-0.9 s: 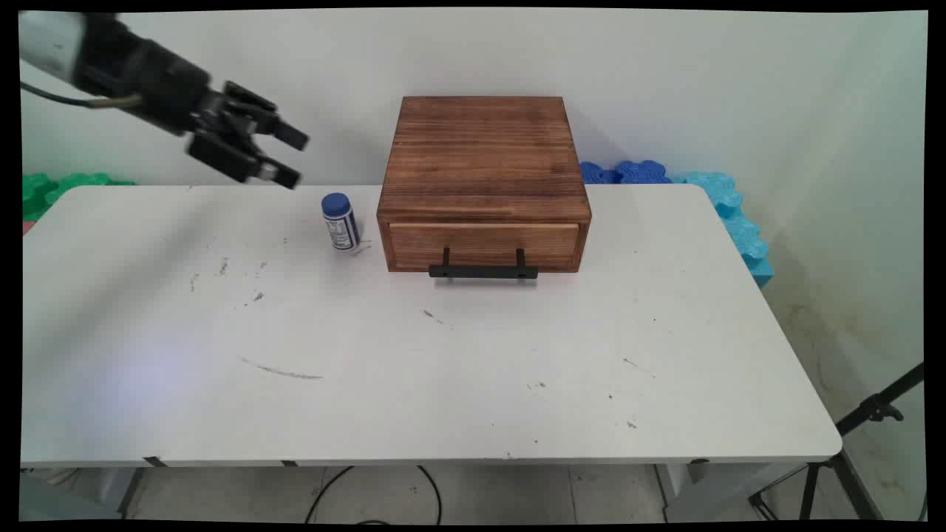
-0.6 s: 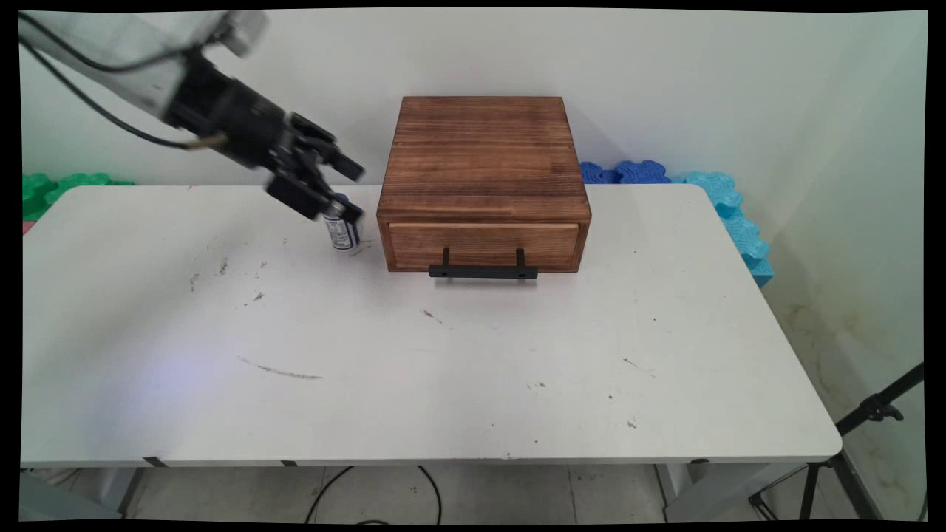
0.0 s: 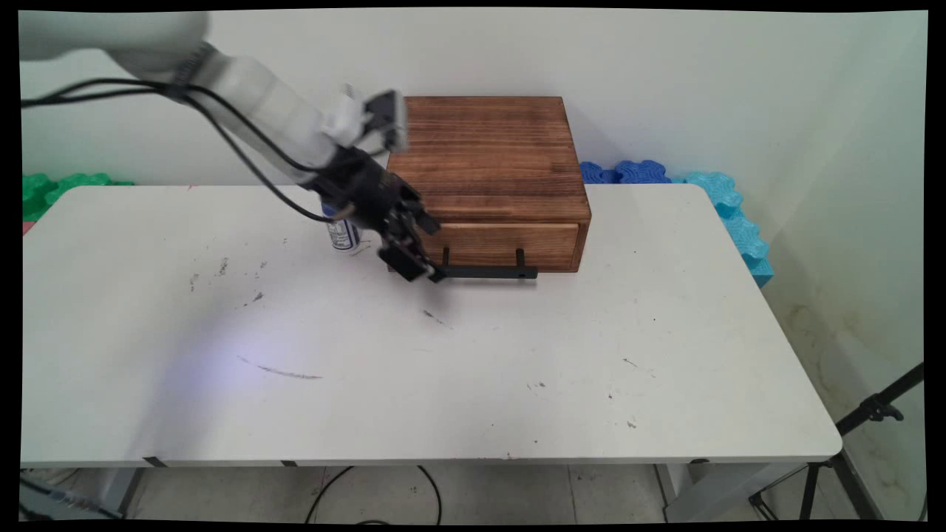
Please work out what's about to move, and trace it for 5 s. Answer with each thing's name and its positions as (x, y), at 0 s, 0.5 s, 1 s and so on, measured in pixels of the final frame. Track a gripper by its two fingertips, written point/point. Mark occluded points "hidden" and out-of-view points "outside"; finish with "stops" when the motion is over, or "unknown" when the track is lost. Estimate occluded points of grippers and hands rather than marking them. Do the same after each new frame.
wooden drawer with black handle: (485, 225) (485, 225) (485, 225) (485, 225) (485, 225) (485, 236) (486, 251) (486, 263) (486, 275) (488, 287) (489, 298)
small blue box: hidden hidden hidden hidden hidden hidden hidden hidden (464, 250) (464, 263) (463, 275)
orange snack packet: hidden hidden hidden hidden hidden hidden (531, 228) (532, 240) (534, 253) (535, 266) (537, 278)
black robot gripper: (440, 278)/(436, 229) (475, 292)/(468, 243) (486, 299)/(480, 251) (487, 308)/(482, 262) (489, 318)/(483, 272) (488, 337)/(482, 288) (485, 361)/(479, 309) (486, 382)/(480, 328) (486, 403)/(480, 347) (484, 424)/(478, 365) (483, 445)/(477, 383)

